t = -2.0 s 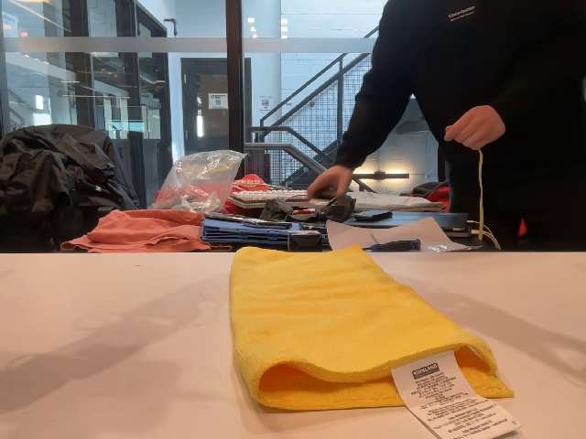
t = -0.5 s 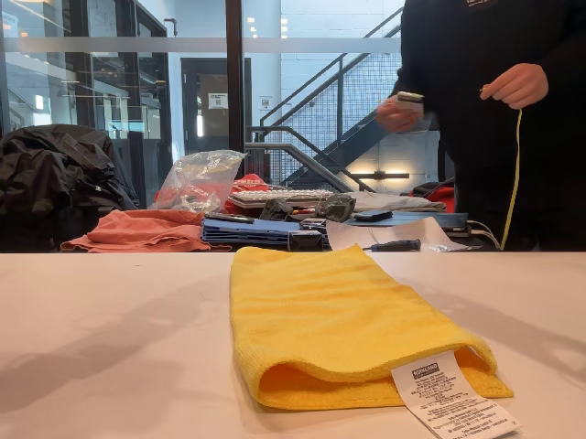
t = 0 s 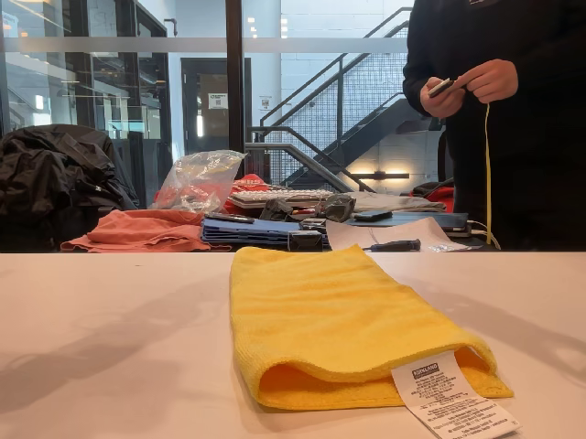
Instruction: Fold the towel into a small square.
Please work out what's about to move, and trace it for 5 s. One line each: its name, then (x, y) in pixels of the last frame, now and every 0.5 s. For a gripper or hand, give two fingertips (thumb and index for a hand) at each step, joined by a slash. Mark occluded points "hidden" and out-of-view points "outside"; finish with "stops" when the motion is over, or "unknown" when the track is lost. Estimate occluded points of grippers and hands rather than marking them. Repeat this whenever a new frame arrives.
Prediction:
small white electronic device: (440, 89) (433, 69) (425, 72) (420, 92) (364, 194) (352, 211) stops
yellow cable: (488, 170) (483, 162) (476, 157) (471, 169) (441, 215) (437, 218) stops
hand on the left: (439, 80)/(446, 96) (427, 63)/(442, 75) (421, 66)/(431, 80) (423, 84)/(426, 100) (379, 184)/(361, 189) (451, 162)/(448, 173) (382, 146)/(382, 160) (277, 132)/(276, 147) (173, 118)/(170, 134) outside outside
hand on the right: (460, 80)/(454, 87) (455, 63)/(450, 70) (445, 63)/(439, 68) (440, 86)/(434, 93) (463, 141)/(467, 153) (525, 164)/(526, 173) (444, 164)/(445, 173) (327, 158)/(329, 168) (210, 153)/(212, 163) (124, 158)/(125, 169) (38, 163)/(38, 175)

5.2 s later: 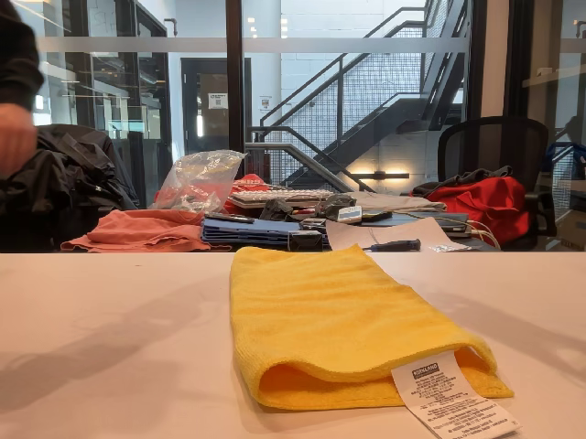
black robot gripper: outside outside outside outside outside outside outside outside outside (421, 268)/(450, 281) (461, 350)/(497, 359)

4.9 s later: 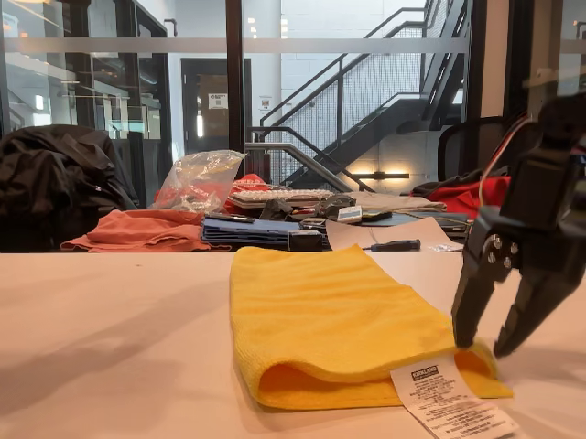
yellow towel: (343, 327) (342, 327) (341, 327) (341, 327) (339, 342) (340, 333) (340, 324) (347, 308) (346, 305) (356, 301) (359, 300)
black robot gripper: (462, 347)/(498, 356) (454, 364)/(490, 369) (449, 370)/(486, 372) (459, 327)/(494, 331) (455, 383)/(495, 399) (451, 314)/(480, 323) (447, 244)/(465, 247) (408, 220)/(420, 225) (408, 239)/(419, 247) (421, 249)/(434, 257) (407, 197)/(440, 215)

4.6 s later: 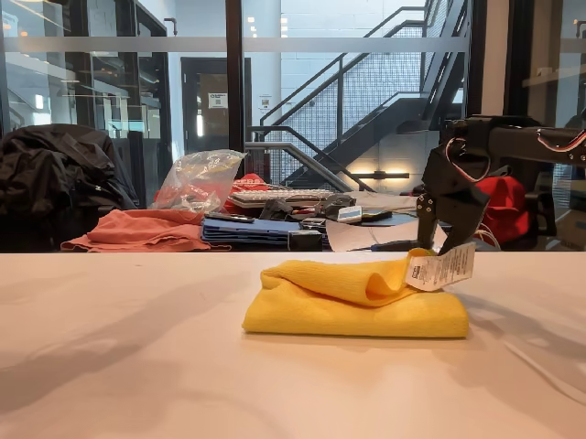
yellow towel: (359, 300) (359, 300) (359, 300) (359, 300) (359, 299) (356, 293) (352, 283) (350, 281) (352, 284) stops
black robot gripper: (424, 251)/(438, 258) (403, 183)/(440, 204) (367, 203)/(410, 221) (336, 266)/(375, 276) (341, 287)/(371, 293) (347, 263)/(364, 263) (320, 222)/(337, 227) (283, 189)/(317, 214) (256, 138)/(309, 191) (293, 166)/(331, 207) (313, 219)/(321, 230)

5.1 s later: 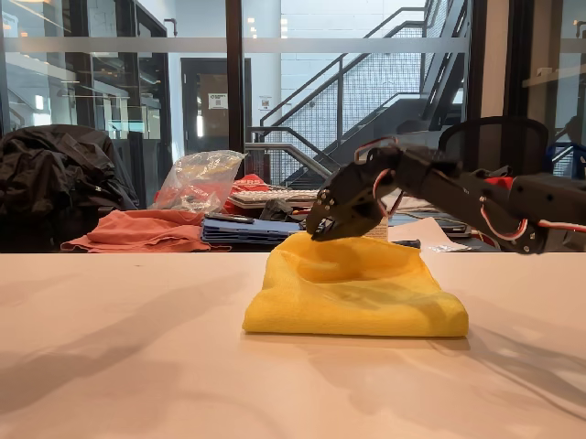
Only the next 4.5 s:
black robot gripper: (309, 231)/(313, 240) (306, 243)/(309, 250) (327, 258)/(334, 265) (310, 233)/(336, 256) (304, 197)/(334, 235) (336, 173)/(365, 210) (364, 155)/(398, 187) outside outside outside

